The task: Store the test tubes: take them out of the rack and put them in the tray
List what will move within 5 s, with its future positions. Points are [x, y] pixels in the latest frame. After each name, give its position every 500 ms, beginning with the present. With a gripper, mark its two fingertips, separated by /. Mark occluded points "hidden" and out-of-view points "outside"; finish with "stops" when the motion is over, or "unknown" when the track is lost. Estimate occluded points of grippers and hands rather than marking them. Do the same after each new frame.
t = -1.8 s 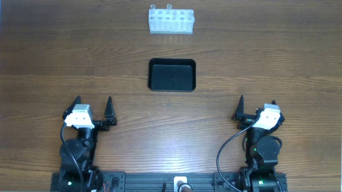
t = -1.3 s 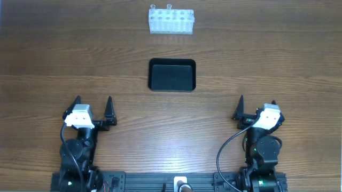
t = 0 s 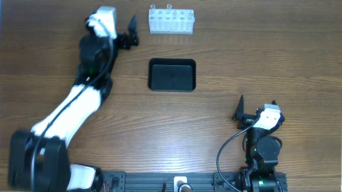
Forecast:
robot's left gripper: [106, 14]/[135, 17] outside/[160, 1] outside/[164, 2] [137, 1]/[160, 3] outside/[160, 1] [142, 1]/[159, 3] [145, 2]/[159, 3] [148, 3]/[159, 4] [150, 4]/[156, 4] [155, 4]/[158, 4] outside

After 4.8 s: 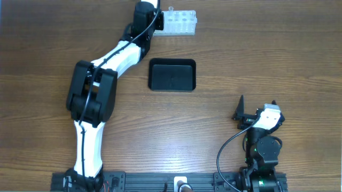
clear test tube: hidden hidden [154, 55] [156, 72] [157, 75] [160, 76] [162, 76] [160, 76] stops
robot's left gripper: [154, 4]/[157, 4] outside [154, 47]/[158, 47] [156, 60]/[159, 60] [156, 62]/[159, 62] [153, 58]/[164, 58] [146, 3]/[164, 3] [147, 6]/[163, 8] [153, 6]/[168, 9] [155, 6]/[171, 10] [158, 6]/[174, 11]

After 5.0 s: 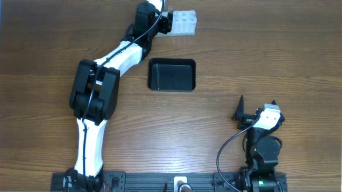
clear test tube: [171, 19] [171, 19] hidden hidden hidden hidden [162, 53] [162, 62] [163, 69] [163, 72] [163, 73]
robot's left gripper: [158, 6]/[174, 11] [161, 3]/[176, 8] [164, 1]/[177, 5] [169, 2]/[174, 4] [170, 2]/[173, 3] outside [164, 29]/[167, 30] [164, 48]/[166, 49] [165, 53]/[168, 53] [165, 56]/[167, 56] [166, 58]/[168, 58]

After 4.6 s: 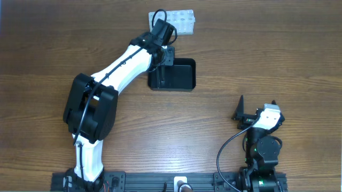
robot's left gripper: [165, 56]/[167, 57] [166, 59]/[168, 59] [166, 61]/[168, 61] [165, 65]/[169, 65] [162, 61]/[172, 62] [102, 7]/[137, 7] [70, 62]/[103, 62] [66, 86]/[98, 85] [82, 96]/[111, 97] [86, 98]/[114, 100] [86, 98]/[114, 100]

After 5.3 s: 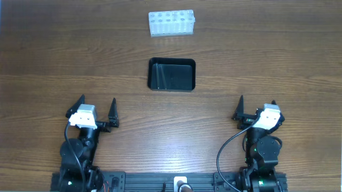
robot's right gripper: [246, 94]/[276, 98] [247, 93]/[276, 98] [237, 73]/[266, 73] [200, 38]/[225, 32] [167, 19]/[191, 12] [159, 10]/[181, 4] [163, 9]/[182, 5] [168, 10]/[180, 8] [172, 9]/[178, 8] [175, 8]/[177, 8] outside

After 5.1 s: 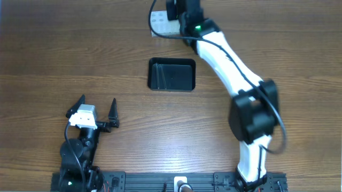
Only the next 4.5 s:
clear test tube: hidden hidden hidden hidden [178, 76] [182, 77] [185, 77] [188, 77] stops
robot's right gripper: outside [190, 14]/[193, 14] [174, 56]/[177, 56] [177, 58]/[180, 58] [175, 59]/[180, 60] [170, 47]/[188, 46] [184, 0]/outside [184, 5]/[206, 2] [188, 4]/[202, 2] [190, 4]/[198, 3]

